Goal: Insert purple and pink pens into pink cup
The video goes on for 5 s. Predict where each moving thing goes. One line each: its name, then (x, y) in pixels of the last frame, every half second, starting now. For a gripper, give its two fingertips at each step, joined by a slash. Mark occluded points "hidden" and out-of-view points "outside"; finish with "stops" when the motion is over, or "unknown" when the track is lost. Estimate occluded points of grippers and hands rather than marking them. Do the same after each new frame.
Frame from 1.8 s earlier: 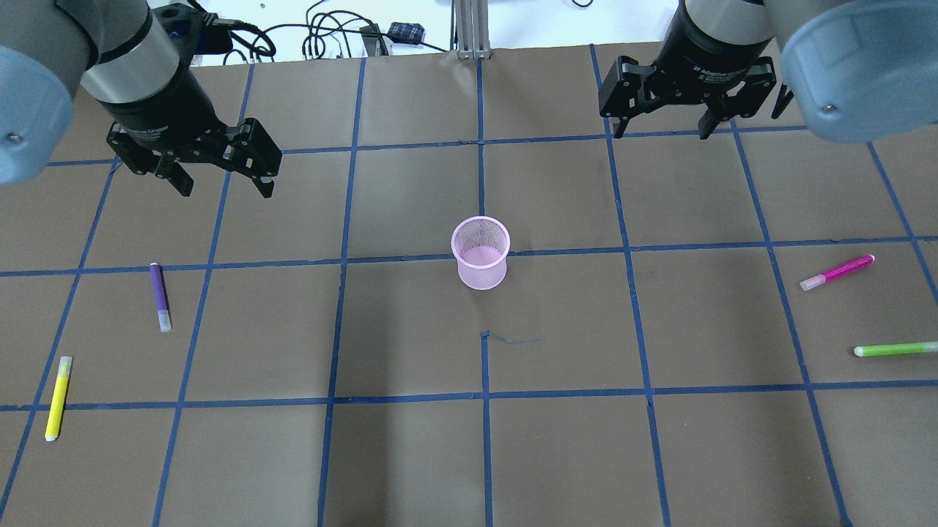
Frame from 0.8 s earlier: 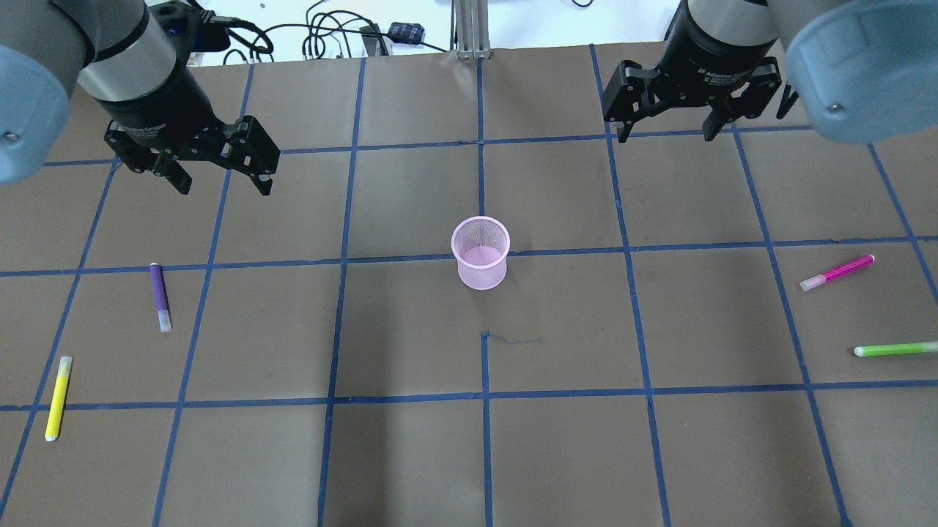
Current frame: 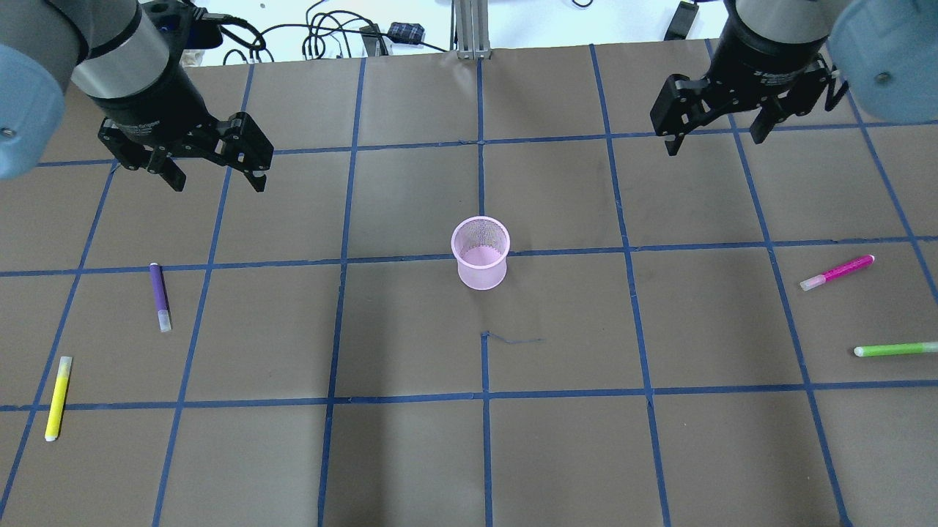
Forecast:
pink pen: (837, 272) (837, 272) (837, 272) (837, 272) (837, 272) (837, 272) (837, 272) (844, 275) (847, 259) (799, 222) (712, 191)
robot's left gripper: (175, 178)/(248, 177) (109, 181)/(180, 171) (66, 208)/(131, 190) (82, 260)/(138, 238) (90, 269)/(141, 247) (109, 277)/(157, 252) (123, 278)/(170, 253) (131, 278)/(172, 257) (137, 279)/(172, 261) (155, 278)/(166, 273) (151, 262)/(160, 258)
robot's right gripper: (722, 155)/(791, 130) (824, 194)/(867, 156) (911, 244)/(918, 197) (923, 265)/(896, 216) (893, 282)/(864, 236) (879, 292)/(850, 248) (870, 287)/(850, 257) (865, 279)/(855, 264) (873, 264)/(868, 255) (835, 215)/(831, 205) (740, 190)/(738, 179)

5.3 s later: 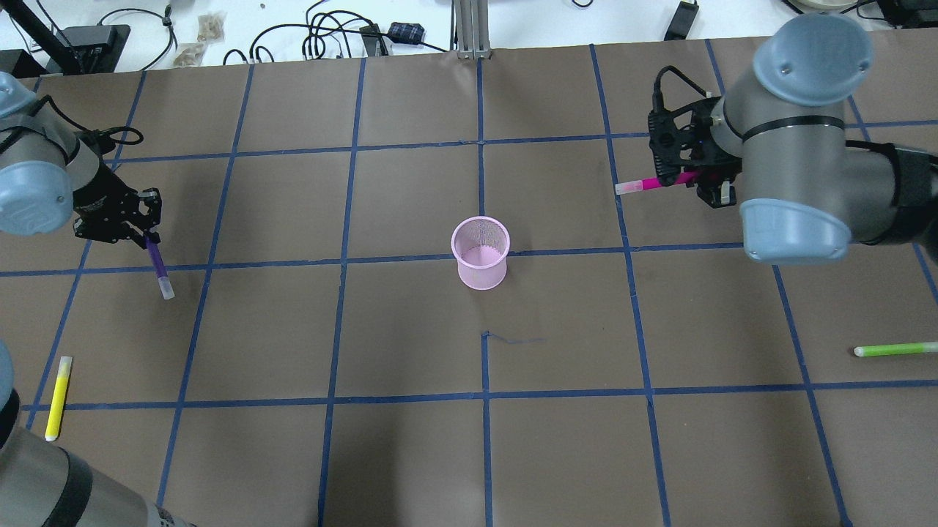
purple pen: (158, 265) (150, 250) (149, 248) (149, 248) (148, 247) (150, 248) (151, 238) (160, 223) (202, 189) (257, 165) (316, 163)
pink pen: (657, 181) (591, 184) hidden hidden hidden hidden hidden hidden (488, 249) stops
robot's left gripper: (147, 244)/(157, 240) (138, 225)/(147, 222) (137, 223)/(146, 219) (136, 223)/(145, 219) (137, 225)/(147, 221) (139, 226)/(148, 222) (139, 221)/(148, 217) (146, 200)/(155, 197) (186, 160)/(196, 157) (245, 131)/(255, 127) (335, 126)/(345, 121)
robot's right gripper: (687, 182)/(685, 171) (601, 190)/(600, 179) (558, 207)/(558, 196) (540, 220)/(539, 209) (532, 234)/(531, 224) (529, 237)/(528, 227) (521, 230)/(520, 220) (520, 240)/(516, 204) (572, 189)/(575, 147) (649, 157)/(669, 108) (671, 164)/(727, 118)

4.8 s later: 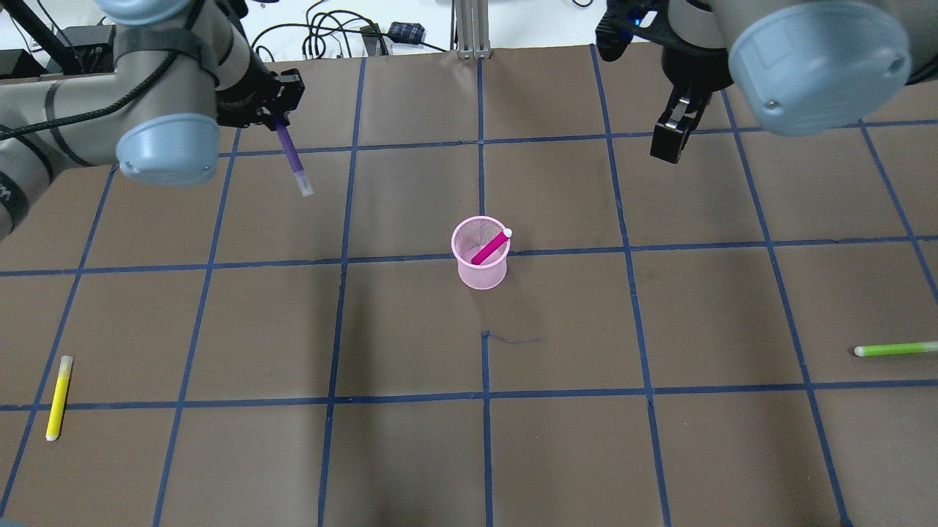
purple pen: (293, 158) (344, 169) (395, 180) (446, 190) hidden hidden hidden hidden hidden (471, 243) (471, 243)
robot's left gripper: (293, 124)/(303, 120) (376, 144)/(386, 139) (411, 156)/(421, 151) (429, 163)/(439, 159) (443, 174)/(452, 169) (452, 190)/(462, 185) (455, 200)/(465, 196) (444, 204)/(477, 191) (425, 195)/(479, 175) (338, 177)/(394, 165) (245, 161)/(310, 153)
robot's right gripper: (673, 161)/(710, 109) (664, 151)/(741, 125) (642, 124)/(725, 128) (634, 118)/(716, 123) stops

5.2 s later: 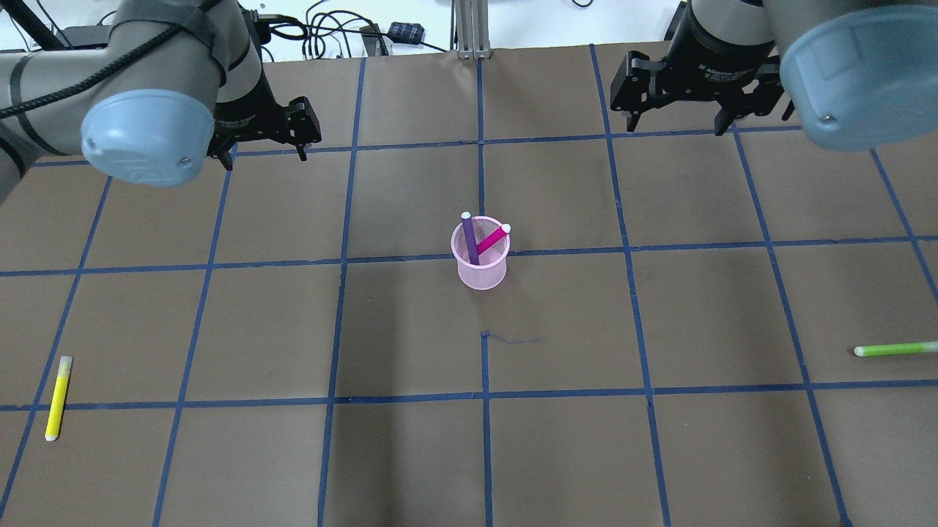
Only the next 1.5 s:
robot's left gripper: (234, 166)/(301, 157) (234, 187)/(304, 174) (216, 200)/(291, 191) (187, 211)/(263, 208)
robot's right gripper: (633, 124)/(713, 129) (630, 126)/(711, 132) (628, 146)/(709, 152) (628, 147)/(709, 153)

